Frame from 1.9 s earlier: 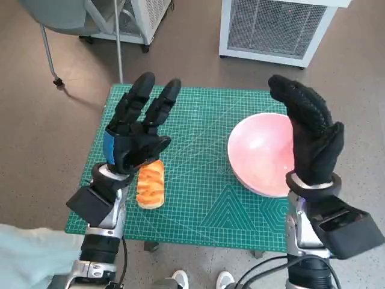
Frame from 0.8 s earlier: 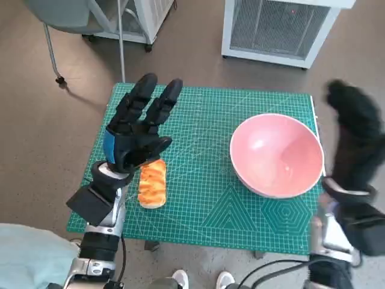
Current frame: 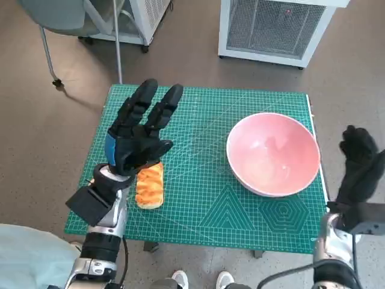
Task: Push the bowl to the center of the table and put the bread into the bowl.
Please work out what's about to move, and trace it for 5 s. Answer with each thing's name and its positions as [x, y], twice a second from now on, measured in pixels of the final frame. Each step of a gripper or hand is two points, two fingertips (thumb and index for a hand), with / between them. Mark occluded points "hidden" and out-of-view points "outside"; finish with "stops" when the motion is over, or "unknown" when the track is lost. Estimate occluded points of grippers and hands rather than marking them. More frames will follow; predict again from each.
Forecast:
pink bowl: [274, 155] [260, 155] [242, 153] [223, 152] [217, 150] [212, 149] stops
left gripper: [171, 143]/[180, 87] [170, 143]/[178, 85] [164, 144]/[171, 87] [159, 146]/[164, 89] [148, 147]/[153, 90] [137, 147]/[142, 91] [117, 158]/[128, 106] [114, 182]/[144, 153] [120, 189]/[156, 170] [129, 191]/[165, 178] [132, 192]/[169, 182]
hand on the right: [384, 152]/[351, 128] [348, 140]/[321, 124] [325, 125]/[298, 112] [303, 110]/[276, 100] [310, 100]/[280, 87] [316, 90]/[283, 74] [341, 107]/[285, 68] [347, 118]/[283, 72] [347, 121]/[284, 74] [347, 124]/[284, 77] [350, 126]/[287, 80]

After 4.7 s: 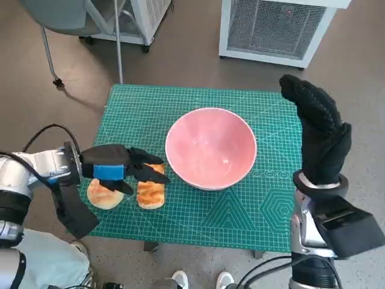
long ridged bread: [150, 184] [150, 184] [155, 180] [159, 182] [148, 181] [136, 180] [144, 134] [188, 133] [207, 138] [218, 140] [215, 151]
left gripper: [132, 192]/[169, 181] [132, 193]/[168, 183] [139, 191]/[174, 181] [146, 193]/[180, 185] [133, 192]/[166, 186] [120, 191]/[152, 188] [121, 147]/[161, 140] [167, 145]/[206, 138] [190, 150]/[225, 139] [204, 154]/[236, 137] [201, 150]/[235, 116]
hand on the right: [347, 125]/[284, 78] [352, 128]/[289, 81] [356, 129]/[292, 81] [357, 129]/[292, 82] [356, 130]/[292, 82] [355, 130]/[292, 82] [351, 129]/[288, 82] [348, 127]/[285, 81] [353, 132]/[289, 84] [360, 138]/[294, 89] [359, 138]/[293, 87]

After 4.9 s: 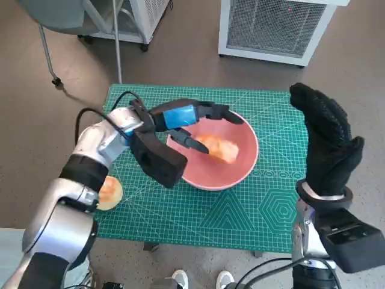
long ridged bread: [217, 148] [208, 161] [211, 159] stops
round bread bun: [105, 191] [105, 191] [105, 191] [105, 191] [105, 191] [105, 191] [105, 190] [103, 182] [98, 187] [137, 164] [175, 142]
left gripper: [208, 152]/[242, 122] [173, 144]/[206, 93] [108, 149]/[130, 92] [99, 170]/[122, 116] [94, 190]/[119, 139] [104, 205]/[132, 158] [111, 210]/[136, 171] [110, 202]/[134, 175] [103, 205]/[122, 190] [142, 185]/[161, 171] [180, 165]/[200, 152]
hand on the right: [360, 138]/[294, 87] [355, 137]/[289, 87] [353, 138]/[289, 88] [351, 133]/[286, 86] [350, 129]/[283, 84] [353, 128]/[284, 84] [357, 128]/[286, 83] [358, 127]/[286, 82] [357, 128]/[286, 82] [356, 127]/[285, 82] [354, 127]/[285, 82]

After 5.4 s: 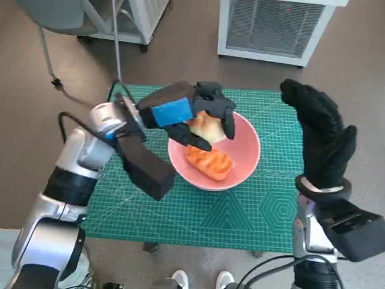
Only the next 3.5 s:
round bread bun: [206, 125] [213, 131] [220, 137] [233, 148] [231, 146] stops
left gripper: [211, 149]/[232, 137] [216, 153]/[242, 134] [221, 157]/[252, 131] [220, 146]/[250, 98] [187, 121]/[207, 51] [161, 115]/[175, 45] [158, 117]/[172, 49] [159, 119]/[173, 51]
hand on the right: [353, 127]/[284, 82] [354, 129]/[286, 83] [356, 130]/[288, 84] [356, 128]/[288, 81] [361, 116]/[288, 67] [367, 103]/[288, 53] [367, 96]/[287, 45] [366, 93]/[286, 42]

